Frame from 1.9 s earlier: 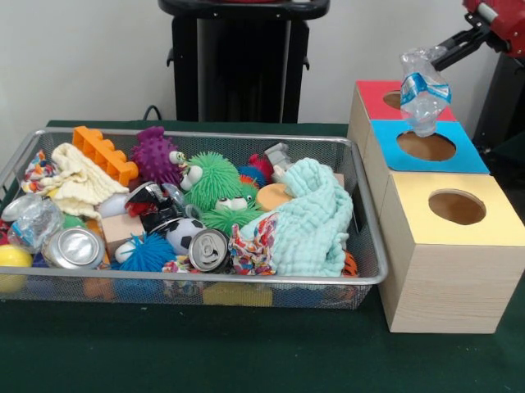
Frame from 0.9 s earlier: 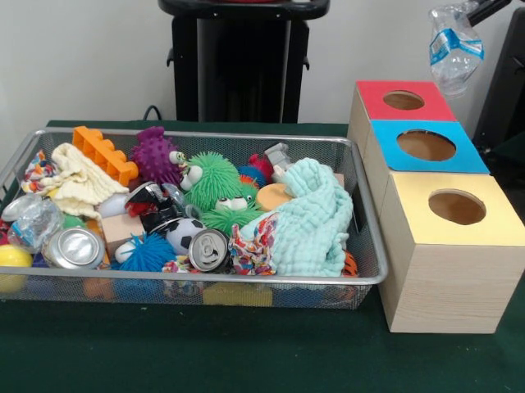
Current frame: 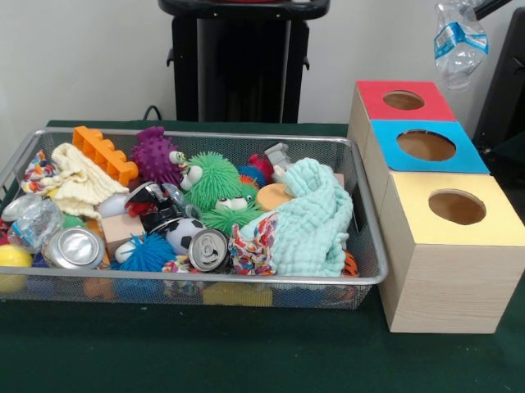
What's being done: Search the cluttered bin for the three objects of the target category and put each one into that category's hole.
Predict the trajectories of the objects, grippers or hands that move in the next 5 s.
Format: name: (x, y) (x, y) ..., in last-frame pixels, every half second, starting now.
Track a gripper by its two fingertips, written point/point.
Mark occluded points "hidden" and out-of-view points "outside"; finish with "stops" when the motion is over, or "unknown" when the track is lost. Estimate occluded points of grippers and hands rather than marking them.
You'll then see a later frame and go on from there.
crushed clear plastic bottle: (460, 43) (461, 44) (452, 56) (427, 71) (409, 80) (399, 88) (395, 95) (407, 100) (432, 110) (439, 121) (426, 134)
gripper: (464, 5)/(464, 5) (467, 7)/(467, 7) (454, 22)/(454, 22) (429, 38)/(429, 38) (413, 46)/(413, 46) (404, 57)/(404, 57) (401, 63)/(401, 63) (414, 69)/(414, 69) (441, 81)/(441, 81) (445, 92)/(445, 92) (430, 107)/(430, 107)

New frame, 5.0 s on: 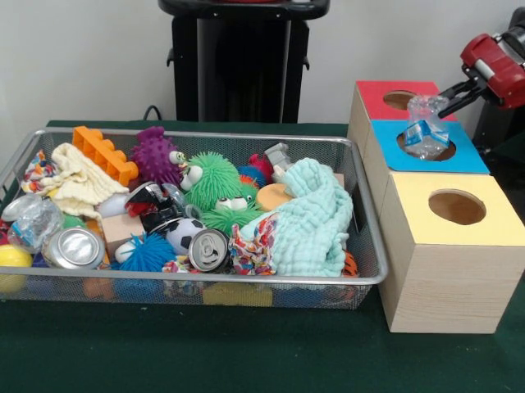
crushed clear plastic bottle: (427, 133) (422, 138) (422, 141) (426, 145) (421, 154) hidden hidden hidden hidden hidden hidden
gripper: (433, 104)/(433, 104) (426, 111)/(426, 111) (427, 112)/(427, 112) (431, 116)/(431, 116) (444, 129)/(426, 110) (445, 130)/(427, 111) (455, 129)/(435, 110) (461, 124)/(440, 106) (471, 113)/(450, 96) (484, 75)/(462, 62) (489, 51)/(467, 41)

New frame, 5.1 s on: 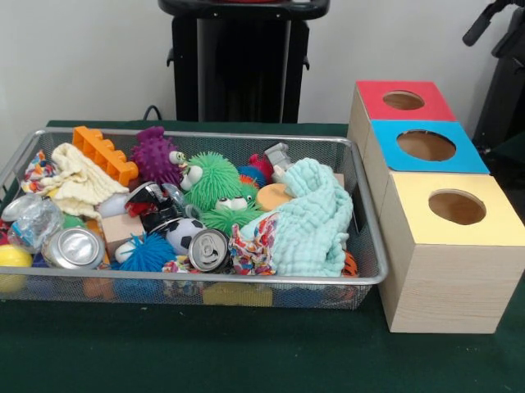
gripper: (488, 48)/(466, 38) (485, 41)/(463, 33) (466, 24)/(445, 18) (465, 30)/(443, 24) (457, 34)/(436, 27) (470, 27)/(448, 21) (464, 23)/(442, 18) (455, 29)/(432, 22) (448, 33)/(426, 26) (455, 38)/(432, 31) (458, 41)/(435, 34)

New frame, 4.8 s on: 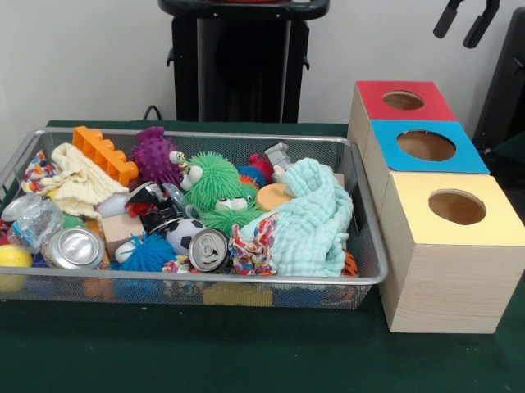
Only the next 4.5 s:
gripper: (458, 41)/(435, 33) (458, 41)/(435, 34) (458, 42)/(435, 34) (458, 42)/(435, 34) (458, 42)/(435, 34) (459, 42)/(436, 34) (461, 42)/(438, 36) (461, 43)/(437, 36) (460, 43)/(436, 36) (457, 9)/(432, 4)

